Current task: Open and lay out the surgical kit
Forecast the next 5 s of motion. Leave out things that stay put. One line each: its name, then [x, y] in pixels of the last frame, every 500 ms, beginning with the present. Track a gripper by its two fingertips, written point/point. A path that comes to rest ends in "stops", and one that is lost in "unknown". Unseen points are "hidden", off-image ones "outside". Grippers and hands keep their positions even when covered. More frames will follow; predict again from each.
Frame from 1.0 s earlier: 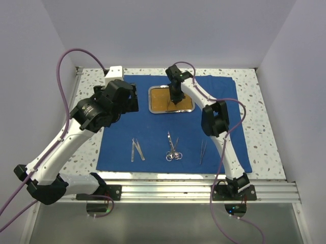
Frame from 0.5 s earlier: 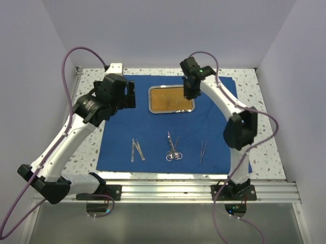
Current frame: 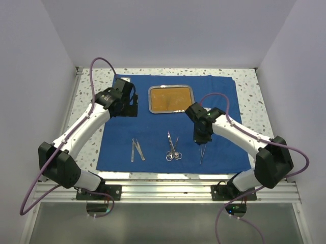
thin metal tweezers: [200, 144] [199, 154] stops
thin metal tweezers: [169, 103] [169, 103] [169, 103] [169, 103] [169, 103] [169, 103] [169, 104] [182, 114] [204, 145] [200, 149] [200, 149]
robot's left gripper: [114, 113]/[133, 114] [115, 112]/[134, 112] [114, 111]/[132, 112] [107, 114]/[126, 113] [102, 116]/[122, 114] [102, 116]/[122, 115] [99, 115]/[120, 114] [103, 116]/[123, 115] [110, 122]/[129, 121] [110, 122]/[129, 122] [105, 122]/[124, 121]
robot's right gripper: [199, 143]/[199, 143] [198, 156]/[199, 156] [178, 119]/[193, 120] [161, 106]/[173, 105] [167, 105]/[174, 105] [165, 106]/[171, 106] [169, 107]/[169, 107] [183, 111]/[183, 111] [207, 150]/[207, 150] [197, 146]/[214, 149] [215, 126]/[232, 131]

